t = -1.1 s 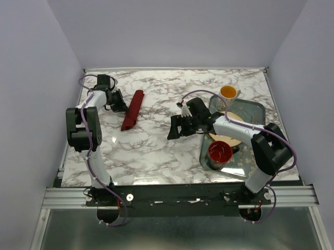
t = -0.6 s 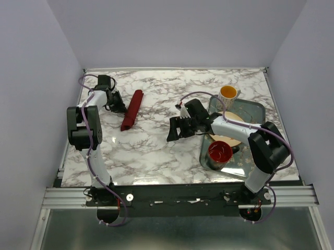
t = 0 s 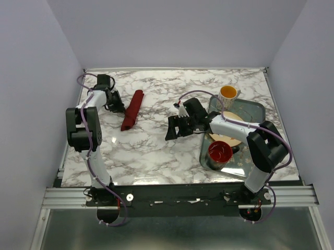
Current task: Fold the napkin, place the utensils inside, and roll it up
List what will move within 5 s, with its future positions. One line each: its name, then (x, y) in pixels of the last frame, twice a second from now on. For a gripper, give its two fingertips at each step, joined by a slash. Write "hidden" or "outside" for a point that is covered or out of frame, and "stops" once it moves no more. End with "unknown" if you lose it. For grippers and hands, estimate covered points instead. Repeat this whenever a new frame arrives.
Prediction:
robot's right gripper: (166, 139)/(177, 136) (166, 139)/(177, 136) (166, 139)/(177, 136) (166, 139)/(176, 137) (166, 139)/(176, 137) (166, 139)/(176, 137) (166, 139)/(176, 136) (165, 138)/(176, 136) (165, 139)/(176, 136) (163, 137)/(174, 134) (139, 122)/(142, 120)

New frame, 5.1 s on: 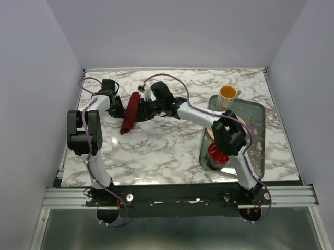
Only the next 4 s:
robot's left gripper: (123, 116)/(124, 116) (123, 117)/(124, 117) (123, 118)/(124, 117) (123, 118)/(125, 117) (124, 118)/(125, 117) (124, 118)/(125, 117) (123, 116)/(125, 115) (120, 111)/(124, 110) (159, 102)/(166, 103)
robot's right gripper: (134, 122)/(135, 121) (123, 130)/(123, 130) (122, 126)/(122, 126) (125, 131)/(125, 131) (126, 132)/(126, 132) (127, 133)/(127, 133) (129, 114)/(129, 114) (156, 117)/(156, 117) (193, 119)/(195, 118)

